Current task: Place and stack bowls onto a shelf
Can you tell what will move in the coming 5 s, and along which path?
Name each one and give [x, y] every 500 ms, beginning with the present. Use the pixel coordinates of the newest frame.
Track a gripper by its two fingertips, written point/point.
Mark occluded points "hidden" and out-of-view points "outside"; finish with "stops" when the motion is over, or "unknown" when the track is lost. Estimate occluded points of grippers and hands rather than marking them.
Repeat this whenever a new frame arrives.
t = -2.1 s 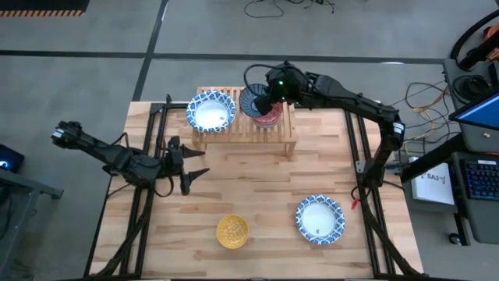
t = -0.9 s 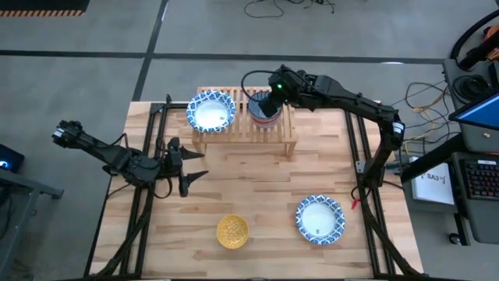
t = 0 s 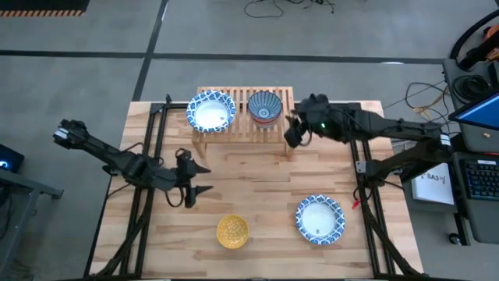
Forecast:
white bowl with blue patterned rim: [320, 219] [320, 219] [320, 219] [320, 219] [318, 219] [309, 217] [283, 207] [236, 170] [205, 127] [209, 101] [208, 101]
robot's left gripper: [211, 172]/[213, 186] [214, 186]/[216, 199] [215, 186]/[217, 199] [216, 186]/[218, 199] [217, 184]/[219, 197] [220, 181]/[222, 195] [203, 165]/[206, 180] [186, 157]/[192, 172] stops
robot's right gripper: [285, 115]/[289, 111] [279, 152]/[282, 148] [287, 196]/[289, 192] [296, 230]/[301, 224] [306, 240]/[310, 234] [303, 236]/[303, 236] [287, 226]/[287, 226] [247, 194]/[247, 194] [223, 141]/[222, 141] [226, 116]/[226, 116] [225, 117]/[225, 116]

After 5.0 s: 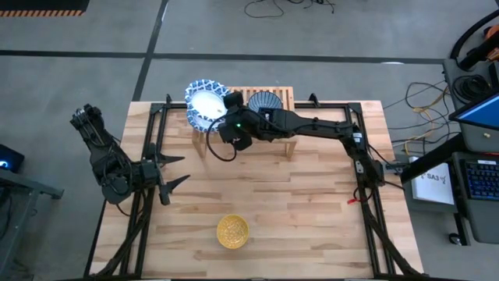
robot's left gripper: [185, 159]/[189, 174] [185, 159]/[189, 174] [185, 159]/[190, 175] [185, 159]/[190, 175] [185, 159]/[190, 175] [189, 170]/[191, 186] [196, 178]/[198, 194] [210, 194]/[213, 207] [222, 207]/[226, 217] stops
robot's right gripper: [225, 117]/[225, 116] [226, 118]/[225, 113] [225, 124]/[224, 118] [219, 121]/[220, 120] [219, 127]/[219, 127] [238, 159]/[238, 159] [259, 184]/[259, 184] [261, 186]/[261, 186] [263, 195]/[263, 195] stops

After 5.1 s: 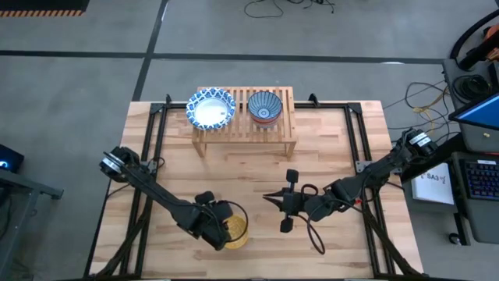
yellow bowl: [232, 232] [232, 232] [232, 232] [231, 233] [228, 226] [221, 233] [219, 233] [219, 231] [221, 227] [226, 218] [234, 204]
robot's left gripper: [223, 211]/[227, 220] [224, 211]/[229, 221] [226, 213]/[231, 222] [229, 217]/[229, 217] [228, 208]/[228, 209] [225, 214]/[225, 214] [217, 224]/[217, 224] [218, 219]/[218, 220] [216, 225]/[216, 225] [225, 198]/[225, 198] [230, 180]/[231, 181]
robot's right gripper: [263, 197]/[263, 197] [263, 197]/[263, 197] [263, 197]/[263, 197] [265, 197]/[265, 197] [265, 201]/[265, 201] [263, 209]/[263, 208] [251, 235]/[248, 221] [234, 245]/[228, 234] [238, 246]/[231, 238] [250, 207]/[250, 200] [248, 191]/[249, 187]

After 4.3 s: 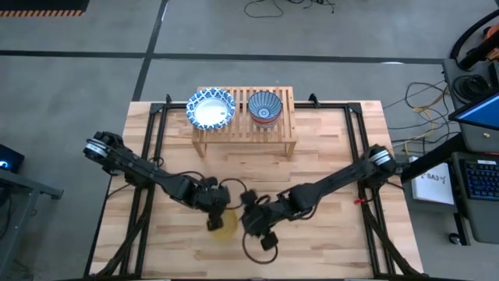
yellow bowl: [222, 224] [231, 210] [239, 195] [241, 196] [243, 196] [249, 192] [258, 184] [262, 126] [263, 95] stops
robot's left gripper: [223, 210]/[223, 211] [228, 182]/[228, 182] [233, 180]/[233, 180] [235, 179]/[236, 181] [238, 182]/[240, 185] [236, 181]/[240, 187] [221, 162]/[227, 173] [207, 148]/[215, 159] [202, 148]/[209, 160] stops
robot's right gripper: [243, 235]/[238, 226] [250, 198]/[251, 192] [247, 185]/[248, 181] [247, 181]/[248, 179] [249, 181]/[249, 181] [251, 184]/[251, 184] [259, 170]/[259, 170] [268, 107]/[268, 107] [268, 81]/[268, 81] [273, 85]/[273, 85] [273, 85]/[273, 85]

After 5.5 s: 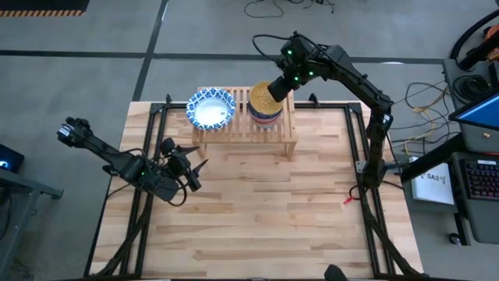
robot's left gripper: [200, 147]/[207, 159] [200, 148]/[207, 159] [199, 151]/[206, 163] [190, 162]/[193, 171] [191, 175]/[191, 177] [185, 153]/[185, 153] [194, 157]/[194, 157] [191, 147]/[191, 147] stops
robot's right gripper: [275, 88]/[275, 88] [275, 86]/[279, 83] [281, 97]/[282, 96] [276, 138]/[276, 137] [288, 150]/[288, 150] [304, 152]/[304, 152] [314, 156]/[314, 156] stops

